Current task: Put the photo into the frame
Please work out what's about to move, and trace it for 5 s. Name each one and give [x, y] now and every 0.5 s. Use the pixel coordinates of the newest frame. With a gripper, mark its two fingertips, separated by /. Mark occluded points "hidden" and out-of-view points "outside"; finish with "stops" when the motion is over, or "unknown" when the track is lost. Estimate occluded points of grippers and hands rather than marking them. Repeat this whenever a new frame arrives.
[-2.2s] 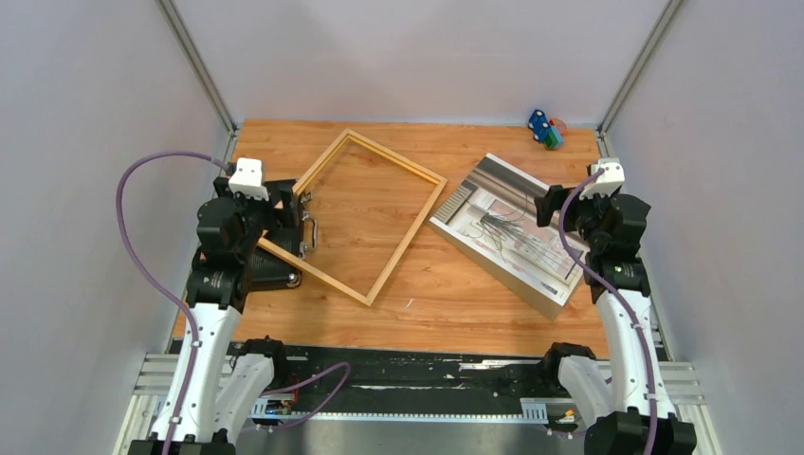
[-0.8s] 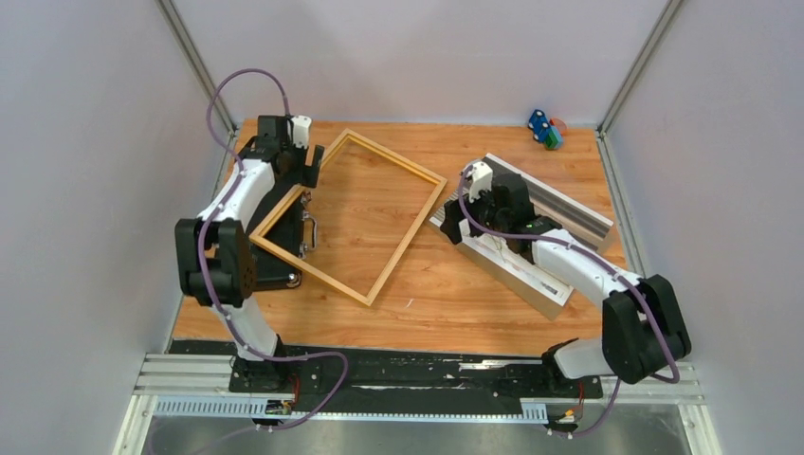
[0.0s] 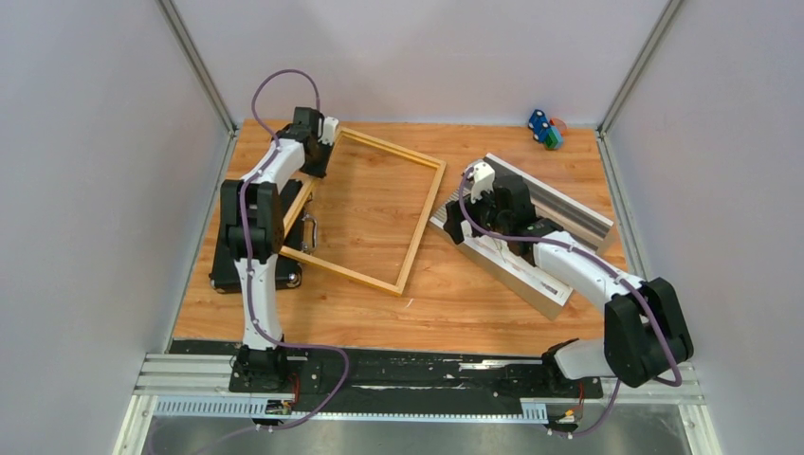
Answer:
wooden picture frame: [364, 209] [333, 209] [320, 211] stops
plant photo print: [523, 226] [523, 226] [523, 226] [523, 226] [523, 226] [523, 226] [523, 226] [523, 226] [520, 227] [506, 230] [499, 233]
brown backing board: [521, 235] [521, 235] [521, 235] [521, 235] [521, 235] [521, 235] [521, 235] [521, 235] [520, 236] [511, 239] [504, 241]
clear plastic sheet: [523, 227] [523, 227] [523, 227] [523, 227] [523, 227] [523, 227] [523, 227] [523, 227] [520, 228] [507, 231] [501, 233]
robot's left gripper: [316, 175]/[321, 176] [278, 174]/[284, 176] [256, 180]/[270, 183] [245, 170]/[277, 176] [312, 158]/[342, 172] [361, 182]/[386, 199] [383, 198]/[405, 215] [399, 202]/[420, 222] [420, 231]/[442, 247] [431, 236]/[456, 247] [426, 238]/[453, 246]
robot's right gripper: [444, 227]/[473, 209] [459, 218]/[492, 201] [492, 219]/[527, 207] [547, 214]/[585, 212] [572, 189]/[606, 186] [567, 198]/[597, 193] [569, 197]/[596, 191] [570, 203]/[595, 196] [559, 213]/[582, 207] [543, 221]/[566, 215] [538, 228]/[563, 226]

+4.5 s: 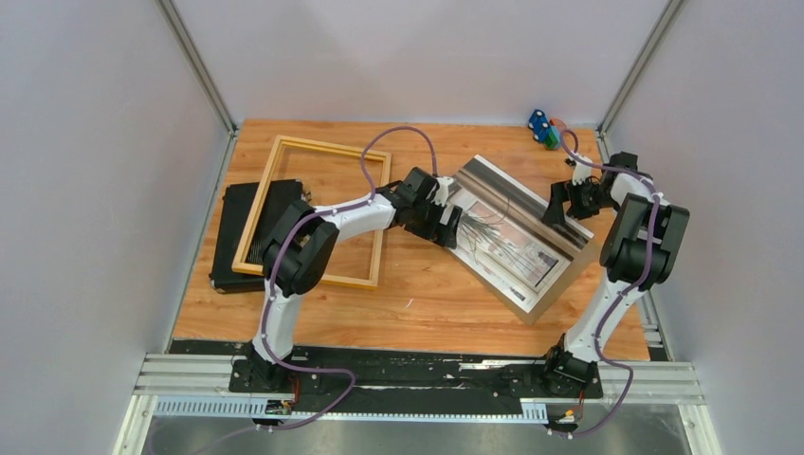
robot's left gripper: [431, 236]/[456, 247] [425, 237]/[452, 245] [432, 214]/[461, 221] [439, 223]/[466, 228] [444, 226]/[470, 228] stops
robot's right gripper: [543, 221]/[565, 215] [538, 228]/[563, 226] [545, 214]/[573, 214] [542, 211]/[569, 213] [540, 208]/[565, 212] [537, 203]/[561, 208] [534, 202]/[556, 207] [539, 187]/[558, 191] [538, 196]/[554, 198] [546, 200]/[558, 203] [550, 201]/[556, 207]

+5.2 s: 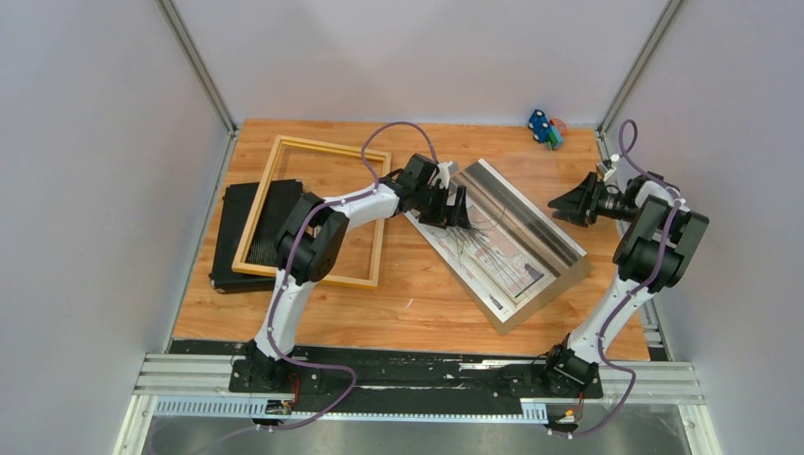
clear plastic sheet: [498, 235] [499, 231] [500, 228] [502, 224] [504, 220] [506, 214] [508, 205] [489, 199] [467, 197] [457, 197] [451, 197]
robot's left gripper: [447, 228]/[471, 230] [448, 227]/[471, 230] [448, 227]/[471, 230] [447, 227]/[471, 231] [442, 225]/[466, 229] [415, 190]/[439, 196] [325, 161]/[355, 165] [244, 180]/[276, 182] [239, 194]/[256, 195] [248, 197]/[261, 198] [261, 209]/[272, 209]
robot's right gripper: [549, 204]/[553, 213] [546, 210]/[549, 220] [535, 219]/[537, 227] [537, 221]/[538, 223] [542, 215]/[542, 215] [545, 202]/[545, 202] [538, 189]/[538, 189] [508, 180]/[508, 181] [493, 180]/[493, 180] [488, 179]/[488, 179] [485, 179]/[485, 179]

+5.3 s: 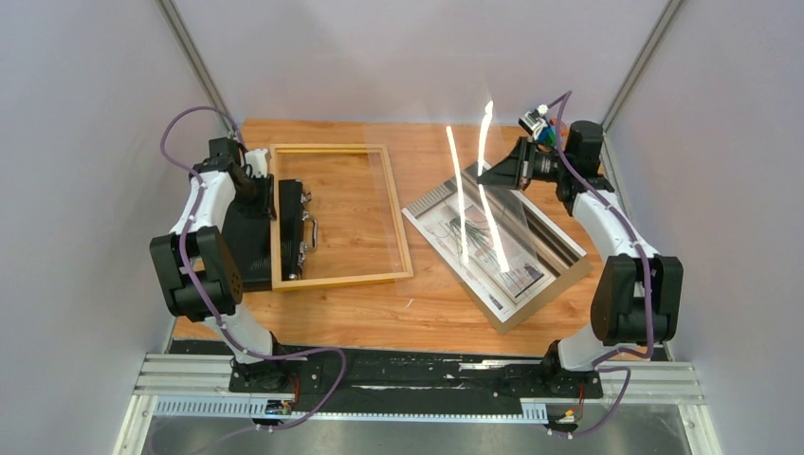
wooden picture frame: [335, 214] [335, 214] [335, 214] [335, 214] [340, 217] [353, 219] [379, 221] [395, 226] [398, 233] stops
plant photo print: [495, 235] [495, 235] [495, 235] [495, 235] [500, 236] [509, 238] [525, 241] [535, 243] stops
brown backing board: [500, 243] [500, 243] [500, 243] [500, 243] [504, 244] [511, 246] [526, 248] [535, 251] stops
clear plastic sheet: [446, 197] [410, 209] [374, 201] [374, 202] [404, 202] [429, 201] [452, 201] [453, 208] [437, 214] [422, 217] [410, 217]
robot's left gripper: [264, 218]/[275, 218] [268, 222]/[282, 222] [264, 220]/[286, 217] [272, 222]/[282, 220] [277, 221]/[284, 220] [287, 219]/[293, 218] [317, 220]/[323, 220] [335, 224]/[341, 224] [336, 240]/[342, 240] [319, 227]/[349, 228] [310, 206]/[340, 210]
robot's right gripper: [476, 178]/[476, 178] [446, 182]/[446, 182] [422, 165]/[422, 165] [424, 169]/[424, 170] [447, 169]/[447, 170] [468, 170]/[468, 170] [489, 165]/[489, 165] [486, 175]/[486, 175] [466, 187]/[466, 188] [455, 192]/[455, 192] [443, 193]/[443, 194]

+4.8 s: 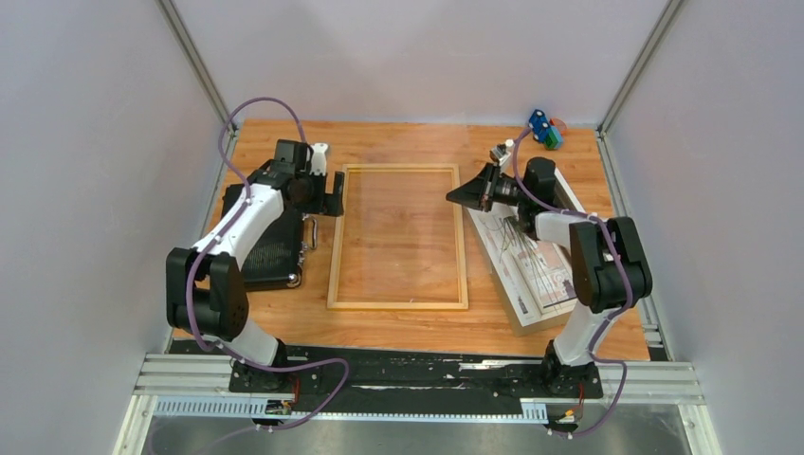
clear plastic sheet: [413, 217] [405, 218] [399, 223] [398, 224] [398, 226] stops
robot's left gripper: [311, 209]/[342, 212] [307, 201]/[339, 207] [302, 189]/[334, 197] [298, 190]/[331, 198] stops
robot's right gripper: [446, 194]/[447, 194] [436, 193]/[436, 193] [426, 205]/[426, 206] [423, 206]/[423, 206] [424, 209]/[424, 210] [424, 212]/[424, 213] stops

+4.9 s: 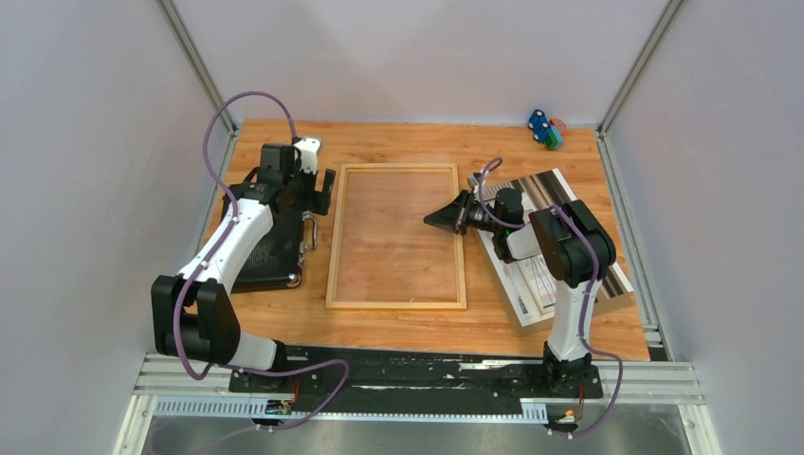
robot's left gripper: [296, 195]/[328, 203] [296, 195]/[328, 203] [296, 195]/[328, 203] [296, 195]/[328, 203] [298, 201]/[330, 209] [307, 211]/[337, 219] stops

